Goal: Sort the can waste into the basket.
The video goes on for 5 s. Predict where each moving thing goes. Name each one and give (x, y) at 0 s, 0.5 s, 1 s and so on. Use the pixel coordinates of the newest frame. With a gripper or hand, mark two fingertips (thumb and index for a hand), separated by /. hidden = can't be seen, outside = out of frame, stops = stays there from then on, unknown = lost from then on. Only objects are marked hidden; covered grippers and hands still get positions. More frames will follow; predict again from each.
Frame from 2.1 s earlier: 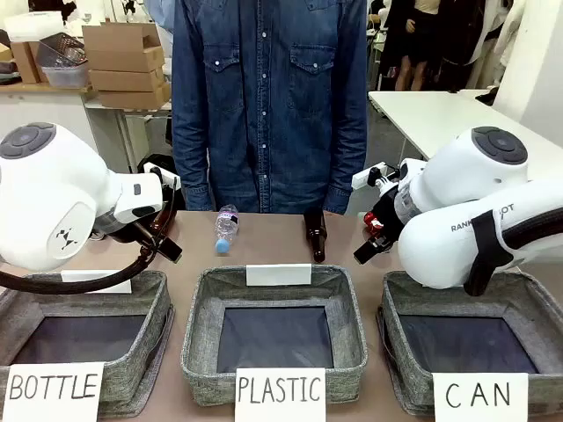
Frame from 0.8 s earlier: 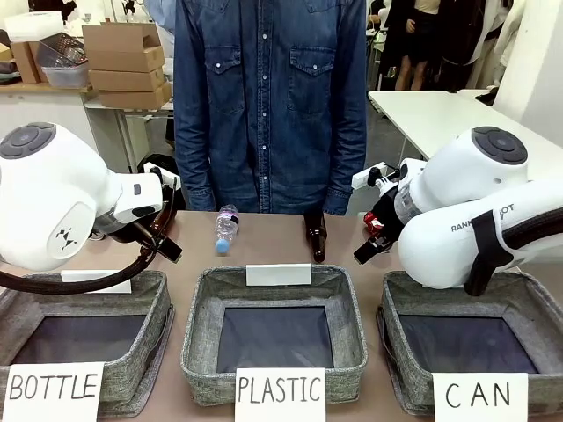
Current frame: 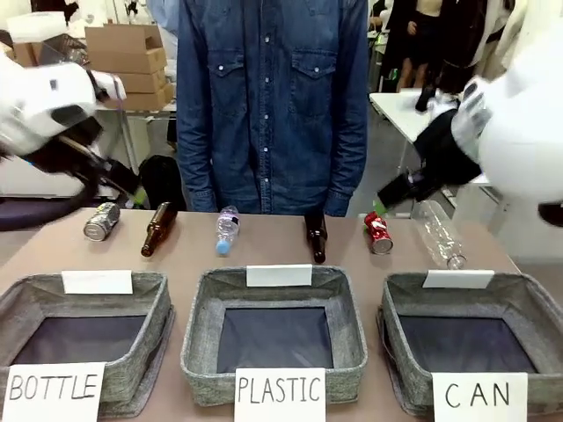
brown glass bottle: (159, 227) (159, 227) (159, 227) (159, 227) (159, 227) (159, 227) (166, 223) (201, 160) (261, 18) (183, 165) (117, 260)
hand on the left: outside outside outside outside outside (208, 205)/(196, 213) (182, 216)/(161, 223) (208, 155)/(193, 162) (243, 15)/(253, 16) (194, 146)/(179, 181) (137, 240)/(121, 271)
robot's left gripper: (139, 199)/(99, 184) (138, 208)/(99, 195) (135, 200)/(118, 199) (10, 98)/(54, 130) outside/(39, 130) outside/(31, 120) stops
robot's right gripper: (413, 197)/(377, 207) (422, 177)/(383, 190) (409, 183)/(389, 172) (476, 163)/(498, 105) (484, 168)/(505, 108) (487, 169)/(508, 109) (461, 187)/(449, 145) (460, 191)/(433, 161) (439, 190)/(407, 172) (426, 192)/(394, 184) (398, 213)/(368, 209)

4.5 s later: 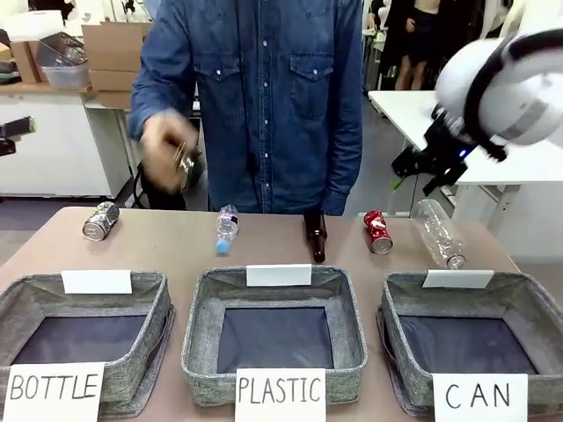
brown glass bottle: (183, 165) (117, 260) (65, 335) (67, 332) stops
crushed red can: (377, 231) (377, 231) (377, 231) (377, 231) (378, 231) (380, 225) (400, 205) (477, 214) (531, 265) (558, 284) (543, 298)
large clear plastic bottle: (439, 233) (439, 233) (439, 233) (439, 233) (439, 233) (439, 233) (439, 233) (439, 233) (439, 233) (429, 229) (369, 181)
hand on the left: (194, 146)/(179, 181) (137, 240)/(121, 271) (105, 304)/(90, 331) (173, 248)/(163, 266) (214, 214)/(207, 228) outside outside outside outside outside outside
hand on the right: outside outside (322, 219)/(326, 231) outside outside outside outside (325, 214)/(330, 228) (384, 195)/(392, 208) (404, 225)/(447, 227) (361, 168)/(381, 186)
robot's right gripper: (426, 192)/(394, 184) (398, 213)/(368, 209) (387, 227)/(356, 224) (381, 228)/(365, 227) (380, 230)/(364, 229) (381, 229)/(365, 227) (389, 200)/(373, 198) (458, 207)/(440, 205) (518, 272)/(521, 283) (549, 290)/outside (543, 279)/outside

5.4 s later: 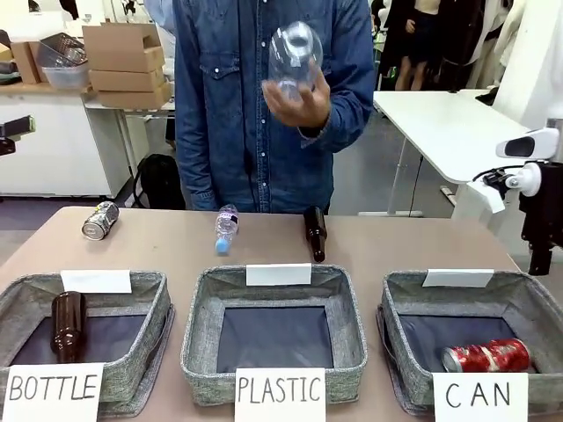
brown glass bottle: (316, 233) (316, 233) (316, 233) (316, 233) (316, 233) (316, 233) (316, 233) (316, 233) (315, 234) (315, 234) (284, 134)
crushed red can: (486, 359) (472, 340) (458, 324) stops
large clear plastic bottle: (295, 63) (286, 53) (251, 223) (262, 335) (263, 333) stops
hand on the right: (313, 62)/(267, 84) (311, 61)/(258, 75) (253, 194)/(271, 246) (244, 321)/(272, 345) (280, 269)/(297, 288) (317, 218)/(322, 231) outside outside outside (300, 230)/(314, 240) (289, 127)/(275, 142)
robot's left gripper: outside/(32, 121) outside/(32, 121) outside/(32, 121) outside/(32, 121) outside/(32, 121) outside/(32, 121) outside/(32, 121) outside/(32, 121) (36, 104)/(60, 141) (92, 148)/(65, 166) (4, 172)/outside
robot's right gripper: (541, 276)/outside (536, 274)/outside (510, 224)/outside (537, 159)/outside (487, 108)/(527, 60) (499, 115)/(553, 65) stops

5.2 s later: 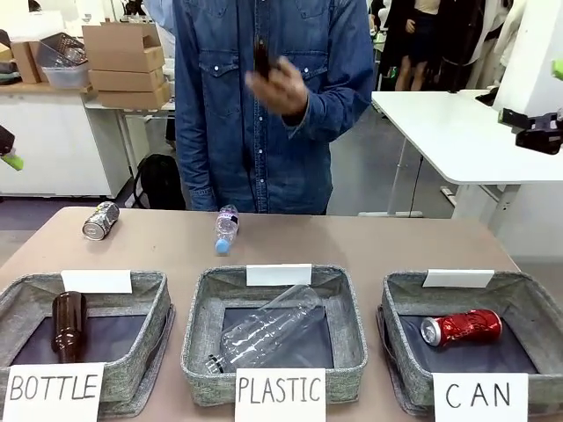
brown glass bottle: (264, 67) (265, 33) (262, 32) (202, 47) (142, 63) (129, 165) (115, 268) (107, 329) stops
hand on the left: outside (233, 201)/(225, 208) (249, 25)/(261, 55) (206, 37)/(194, 65) (163, 49)/(126, 75) (175, 96)/(153, 117) (188, 143)/(179, 159) (198, 183)/(197, 196) (205, 213)/(200, 227) outside (220, 212)/(215, 227)
hand on the right: (281, 59)/(249, 76) (284, 36)/(247, 40) (281, 31)/(267, 27) (303, 123)/(299, 127) (325, 215)/(331, 228) (321, 216)/(327, 229) (318, 217)/(323, 230) (313, 217)/(318, 230) (304, 215)/(310, 229) (312, 215)/(318, 229) (320, 218)/(325, 231)
robot's left gripper: (18, 168)/outside (66, 169)/(31, 179) (54, 149)/(29, 165) outside outside outside outside outside (37, 170)/(3, 165) (94, 184)/(62, 184) (87, 179)/(54, 178)

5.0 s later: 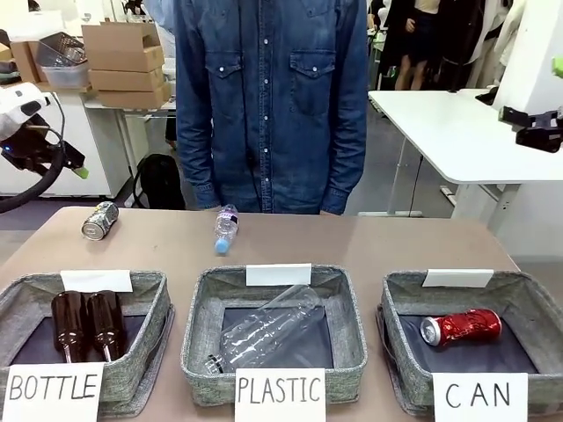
silver and black can: (101, 221) (101, 221) (101, 221) (101, 221) (99, 221) (88, 217) (40, 194) (52, 214) (78, 244) (170, 222) (261, 200)
small plastic bottle with blue cap: (226, 229) (235, 177) (244, 124) (246, 113) (235, 161) (227, 220) (225, 316) (228, 332) (232, 327) stops
hand on the left: (220, 212)/(215, 227) (226, 159)/(225, 179) (232, 106)/(235, 131) (232, 94)/(236, 124) (223, 141)/(225, 180) (220, 199)/(217, 243) (244, 298)/(225, 330) (232, 271)/(216, 294) (210, 213)/(204, 227) outside outside
hand on the right: (320, 218)/(325, 231) (322, 219)/(327, 232) (323, 219)/(328, 233) (324, 220)/(329, 233) (325, 220)/(330, 233) (326, 219)/(332, 232) (331, 216)/(336, 229) (322, 217)/(327, 230) (310, 219)/(315, 232) stops
robot's left gripper: (87, 179)/(54, 178) (105, 208)/(75, 206) (112, 216)/(84, 216) (106, 221)/(98, 221) (111, 222)/(99, 222) (104, 217)/(91, 217) (50, 186)/(38, 186) (71, 234)/(69, 227) (91, 251)/(97, 238) (88, 248)/(94, 235) (246, 205)/(248, 189)
robot's right gripper: (502, 113)/(555, 63) (502, 113)/(555, 63) (501, 113)/(555, 63) (501, 113)/(555, 63) (501, 113)/(555, 63) (502, 113)/(555, 63) (502, 113)/(555, 63) (502, 113)/(555, 63) (502, 113)/(555, 63) (502, 113)/(555, 63) outside

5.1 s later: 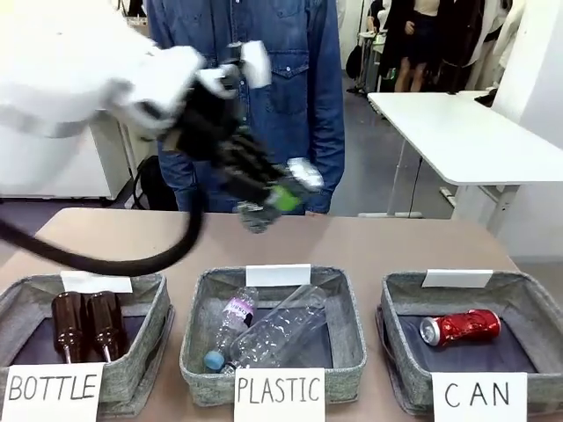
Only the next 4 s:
silver and black can: (280, 195) (412, 206) (476, 211) (503, 231) (499, 274) (471, 323) (454, 353) stops
robot's left gripper: (287, 202)/(287, 186) (436, 208)/(433, 193) (511, 230)/(505, 218) (521, 239)/(516, 228) (528, 254)/(520, 232) (524, 254)/(516, 228) (464, 230)/(451, 212) (317, 211)/(294, 203) (217, 196)/(197, 204)
robot's right gripper: outside outside outside outside outside outside outside (529, 188)/(552, 151) (390, 207)/(387, 179)

